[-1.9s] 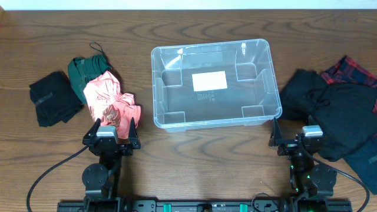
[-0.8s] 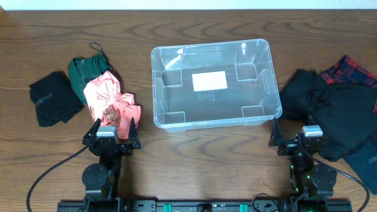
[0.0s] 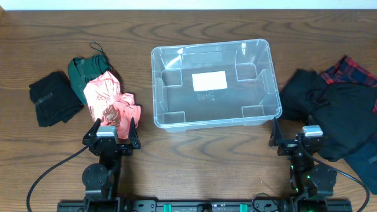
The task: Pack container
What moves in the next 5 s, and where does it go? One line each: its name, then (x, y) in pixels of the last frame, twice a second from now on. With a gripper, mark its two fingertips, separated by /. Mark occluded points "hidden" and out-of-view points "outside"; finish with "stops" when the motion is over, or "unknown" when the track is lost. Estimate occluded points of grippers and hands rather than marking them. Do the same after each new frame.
large black garment: (332, 112) (332, 112) (332, 112) (331, 111) (331, 111) (328, 105) (311, 94) (236, 61) (212, 81) (211, 88) (211, 88)
robot's right gripper: (275, 118)/(308, 117) (285, 117)/(321, 117) (300, 105)/(338, 106) (311, 117)/(346, 112) (305, 124)/(336, 117) (322, 117)/(323, 117) (334, 88)/(337, 88) (251, 65)/(253, 64) (217, 94)/(218, 92) (222, 75)/(247, 52) (334, 80)/(370, 78)

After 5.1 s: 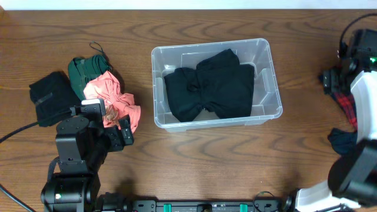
red plaid shirt: (354, 95) (354, 95) (355, 93) (346, 85) (302, 84) (259, 82) (224, 81) (223, 84) (222, 87) stops
robot's right gripper: (337, 88)/(372, 88) (335, 99)/(366, 97) (349, 96)/(356, 95) (342, 76)/(343, 76) (273, 43)/(275, 42) (220, 78)/(221, 77) (198, 89)/(222, 71) (275, 56)/(281, 55) (258, 77)/(258, 77) (249, 85)/(249, 85) (254, 58)/(254, 58)

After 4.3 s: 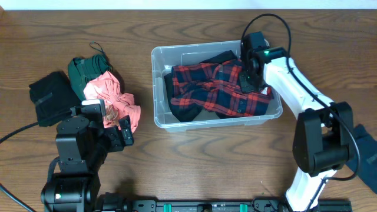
folded navy garment: (359, 155) (359, 155) (359, 155) (359, 155) (359, 155) (359, 155) (359, 155) (357, 153) (356, 151) (355, 149) (328, 125)
robot's right gripper: (251, 86)/(251, 86) (250, 76)/(251, 76) (264, 59)/(264, 59) (260, 74)/(260, 74) (251, 78)/(264, 74) (295, 75)/(334, 78) (339, 120)/(358, 147) (348, 145)/(352, 175) (351, 148)/(352, 172) (354, 154)/(354, 166) (348, 144)/(348, 144)

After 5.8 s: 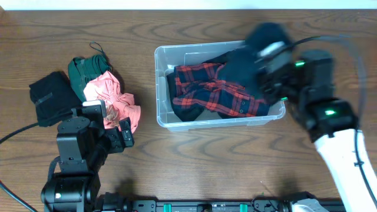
folded navy garment: (254, 61) (200, 90) (194, 97) (193, 100) (192, 103) (191, 105) stops
pink printed shirt: (111, 104) (111, 104) (111, 104) (111, 104) (111, 104) (111, 104) (112, 104) (113, 104) (131, 100) (162, 93) (186, 88)
robot's left gripper: (96, 119)/(128, 115) (96, 119)/(128, 115) (96, 119)/(128, 115) (96, 119)/(129, 116) (96, 119)/(129, 116) (96, 119)/(128, 115) (74, 120)/(103, 106) (92, 123)/(112, 110) (110, 111)/(111, 110) (118, 82)/(119, 82) (177, 90)/(178, 90)
robot's right gripper: (252, 75)/(252, 75) (208, 108)/(208, 108) (204, 117)/(205, 93) (202, 73)/(203, 72) (189, 107)/(189, 107) (199, 85)/(220, 67) (267, 75)/(300, 73) (267, 76)/(300, 75) (269, 79)/(302, 78) (271, 79)/(304, 78) (277, 80)/(311, 81)

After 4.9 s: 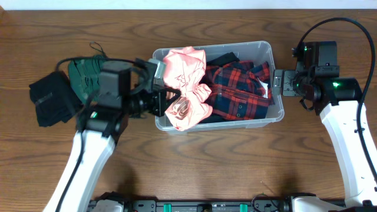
small folded black garment: (55, 99) (55, 99) (55, 99) (55, 99) (55, 99) (55, 99) (55, 99) (55, 93) (67, 74) (168, 69) (211, 74)
robot's left gripper: (176, 90)/(177, 91) (163, 87)/(185, 90) (159, 79)/(184, 82) (172, 101)/(197, 104) (111, 63)/(147, 65) (10, 99)/(37, 78) (34, 116)/(52, 97) (56, 106)/(58, 103) (42, 65)/(43, 63) (171, 62)/(173, 62) (201, 78)/(203, 78)
robot's right gripper: (277, 80)/(311, 81) (277, 80)/(311, 81) (277, 80)/(311, 81) (277, 80)/(311, 81) (277, 80)/(311, 81) (277, 80)/(311, 81) (277, 80)/(311, 81) (277, 80)/(311, 81) (277, 80)/(311, 81) (303, 83)/(338, 92) (303, 83)/(337, 92)

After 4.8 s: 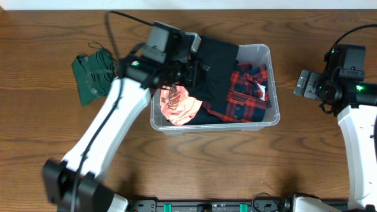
small folded black garment: (213, 69) (208, 82) stops
folded green garment: (95, 77) (95, 77) (95, 77) (95, 77) (95, 77) (95, 77) (96, 77) (101, 77) (119, 53) (181, 53) (248, 76)
robot's left gripper: (200, 72)/(202, 73) (195, 80)/(205, 77) (195, 51)/(201, 51) (197, 90)/(197, 90) (144, 62)/(176, 61) (51, 82)/(77, 68) (75, 93)/(94, 81) (92, 89)/(94, 87) (85, 57)/(87, 57) (189, 63)/(191, 63) (237, 81)/(240, 81)

